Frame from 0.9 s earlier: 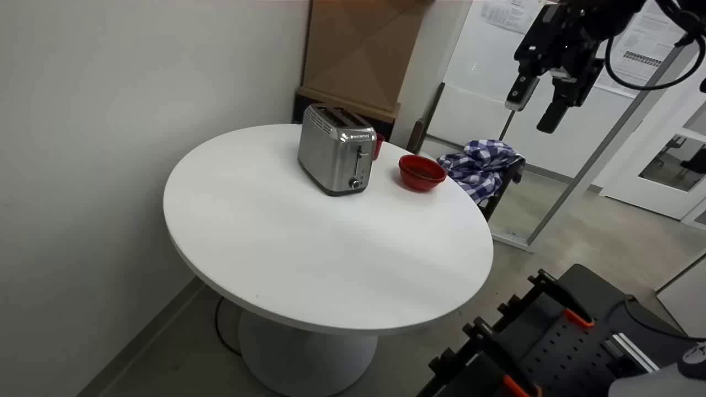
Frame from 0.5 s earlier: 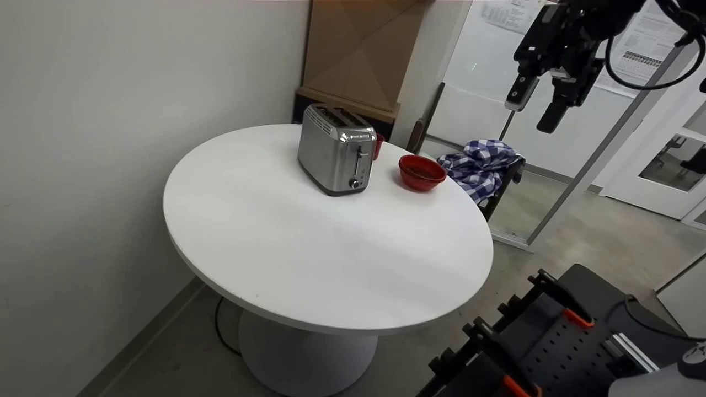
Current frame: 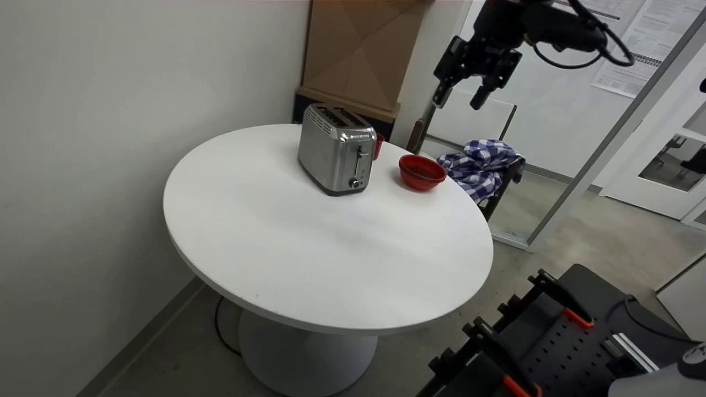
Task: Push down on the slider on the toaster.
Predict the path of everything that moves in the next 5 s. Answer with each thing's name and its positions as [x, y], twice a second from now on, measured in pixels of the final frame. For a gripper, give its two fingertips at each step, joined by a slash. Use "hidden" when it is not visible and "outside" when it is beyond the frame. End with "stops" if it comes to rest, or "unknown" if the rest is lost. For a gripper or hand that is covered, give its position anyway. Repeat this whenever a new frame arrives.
toaster slider lever: [363, 153] [363, 153] [363, 153] [363, 153] [363, 154] [363, 155] [360, 162] [357, 172] stops
gripper: [472, 107]/[437, 105] [423, 105]/[390, 108] [372, 122]/[358, 123] [360, 129]/[359, 129] [365, 142]/[365, 142] [362, 153]/[362, 153] [359, 159]/[359, 159] [357, 168]/[356, 168] [357, 170]/[356, 170] [366, 171]/[365, 172] [375, 183]/[368, 186]

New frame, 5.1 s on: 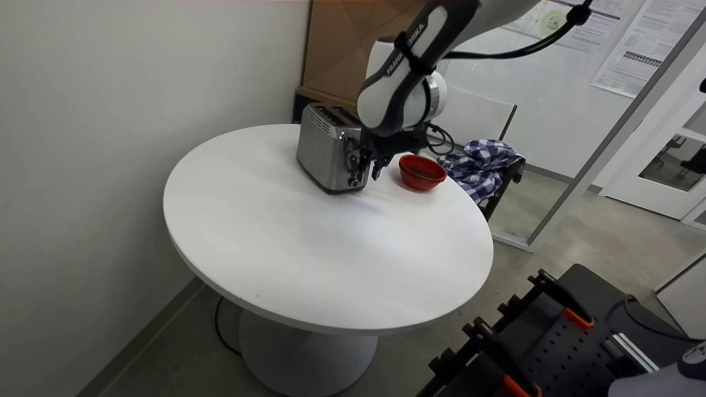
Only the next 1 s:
gripper: [374, 178]/[362, 181] [404, 142]/[372, 142] [454, 98]/[421, 92]

